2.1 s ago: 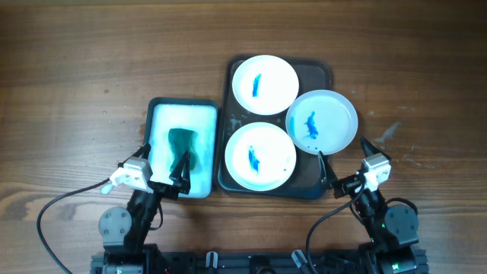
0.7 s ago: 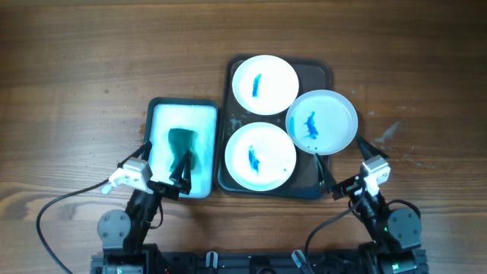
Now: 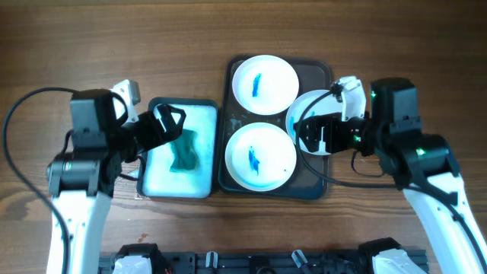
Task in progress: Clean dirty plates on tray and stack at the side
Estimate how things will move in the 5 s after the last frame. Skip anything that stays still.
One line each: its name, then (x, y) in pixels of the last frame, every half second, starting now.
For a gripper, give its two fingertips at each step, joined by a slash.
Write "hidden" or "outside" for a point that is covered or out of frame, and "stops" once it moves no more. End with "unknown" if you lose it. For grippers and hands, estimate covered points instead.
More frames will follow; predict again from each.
green and yellow sponge: (183, 150) (183, 150) (183, 152) (185, 154) (197, 147) (237, 141) (259, 155) (255, 155) (255, 153) (245, 160) (189, 162)
robot's left gripper: (150, 128)/(182, 114) (186, 159)/(188, 158) (178, 132)/(183, 131) (169, 142)/(192, 133) (181, 125)/(181, 125) (254, 140)/(254, 140) (280, 145)/(280, 145) (237, 147)/(237, 147) (271, 145)/(272, 145) (231, 143)/(231, 143) (170, 153)/(190, 147)
robot's right gripper: (295, 127)/(326, 120) (296, 135)/(318, 133) (305, 150)/(309, 150) (304, 153)/(315, 153) (295, 153)/(295, 153) (294, 150)/(294, 150) (294, 151)/(294, 151) (289, 152)/(289, 153) (292, 151)/(292, 151) (291, 152)/(291, 152) (296, 153)/(297, 153)

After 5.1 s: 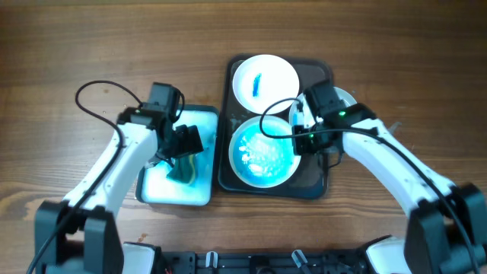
white plate with blue smear: (264, 151) (218, 121) (199, 110) (196, 106) (229, 95) (306, 90) (375, 115) (388, 119) stops
pale blue plate with blue smear: (325, 118) (325, 118) (325, 118) (325, 118) (325, 118) (325, 118) (325, 118) (302, 130) (272, 145) (276, 147) (276, 147)
robot's left gripper: (163, 157)/(196, 147) (102, 137)/(137, 111) (103, 136)/(138, 111) (103, 136)/(138, 111) (103, 136)/(138, 111) (103, 136)/(138, 111) (105, 139)/(140, 114) (118, 145)/(151, 120) (143, 144)/(179, 126) (186, 146)/(186, 146) (183, 167)/(184, 167)
robot's right gripper: (298, 147)/(298, 147) (218, 100)/(219, 100) (206, 97)/(206, 97) (208, 96)/(208, 96) (227, 101)/(227, 101) (433, 100)/(434, 101) (397, 133)/(411, 144) (355, 116)/(360, 117) (307, 144)/(307, 144) (302, 149)/(314, 151) (304, 148)/(323, 150)

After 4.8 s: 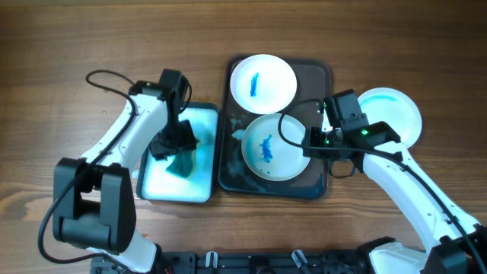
pale blue plate with blue smear: (276, 147) (276, 147) (276, 147) (270, 148) (269, 148) (267, 148) (265, 148) (265, 148) (265, 148) (265, 148) (231, 124)
green and yellow sponge: (182, 158) (183, 159) (183, 157) (237, 117) (253, 150) (264, 155) (259, 158) (263, 157) (217, 151) (186, 160) (186, 158)
robot's left gripper: (169, 157)/(189, 151) (171, 151)/(195, 142) (183, 150)/(183, 150) (237, 109)/(237, 109) (251, 139)/(251, 139) (289, 139)/(289, 139) (243, 149)/(244, 149) (278, 141)/(279, 141) (202, 120)/(203, 120) (173, 159)/(199, 148) (92, 135)/(123, 105)
robot's right gripper: (303, 143)/(322, 145) (304, 149)/(324, 151) (308, 148)/(327, 151) (302, 148)/(302, 149) (301, 149)/(301, 149) (299, 151)/(299, 151) (298, 152)/(299, 152) (298, 151)/(298, 151) (298, 152)/(298, 152) (298, 152)/(298, 152) (264, 110)/(264, 110)

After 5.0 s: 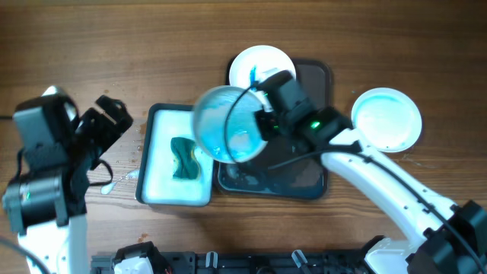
pale blue plate with blue smear: (231, 124) (183, 122) (194, 122) (205, 122) (215, 122) (323, 91) (365, 109) (387, 118) stops
white plate with blue streak: (263, 76) (263, 76) (263, 76) (263, 76) (263, 76) (263, 76) (263, 76) (263, 76) (267, 113) (273, 151) (270, 154)
robot's left gripper: (92, 135)/(123, 105) (87, 137)/(117, 106) (89, 136)/(119, 105) (89, 136)/(119, 105) (89, 136)/(119, 105) (89, 136)/(119, 105) (89, 136)/(119, 105) (89, 136)/(119, 105) (89, 136)/(119, 105) (112, 148)/(140, 119) (177, 168)/(194, 161)
robot's right gripper: (264, 110)/(264, 110) (211, 107)/(211, 107) (211, 98)/(211, 98) (210, 97)/(210, 96) (247, 103)/(247, 103) (417, 122)/(417, 122) (344, 82)/(359, 86) (283, 77)/(298, 76) (309, 90)/(310, 90) (305, 155)/(307, 156) (306, 147)/(317, 148)

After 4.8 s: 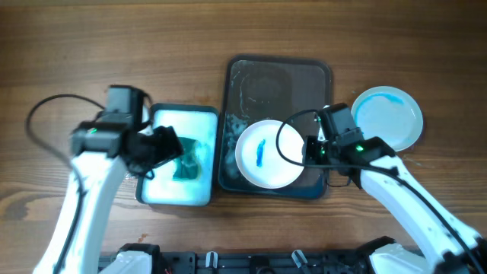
white plate with blue streak: (270, 154) (270, 154) (270, 154) (270, 154) (268, 152) (263, 150) (264, 148) (266, 146) (269, 145) (261, 140) (251, 135)
green and yellow sponge: (186, 158) (183, 165) (186, 157) (193, 137) (217, 139) (238, 149) (253, 152) (265, 153) (278, 155) (235, 152) (179, 148)
robot's left gripper: (155, 161)/(181, 148) (192, 169)/(192, 169) (179, 155)/(189, 152) (185, 125)/(186, 125) (264, 124)/(264, 124) (239, 136)/(239, 136) (295, 148)/(295, 148) (243, 139)/(243, 139) (295, 146)/(295, 146) (210, 126)/(211, 126) (151, 157)/(184, 137)
robot's right gripper: (304, 150)/(314, 151) (312, 153)/(326, 155) (305, 157)/(319, 158) (300, 144)/(312, 145) (303, 149)/(303, 149) (297, 150)/(297, 150) (302, 150)/(302, 150) (301, 150)/(301, 150) (303, 150)/(303, 150) (302, 151)/(302, 151) (300, 136)/(300, 136)

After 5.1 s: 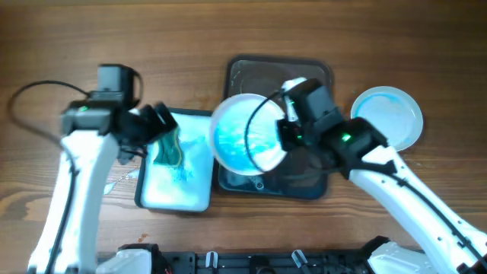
white plate with blue streak: (249, 134) (195, 126) (196, 120) stops
robot's left gripper: (139, 147)/(172, 124) (114, 158)/(147, 130) stops
robot's right gripper: (284, 121)/(284, 121) (216, 115)/(217, 115) (212, 111)/(212, 111) stops

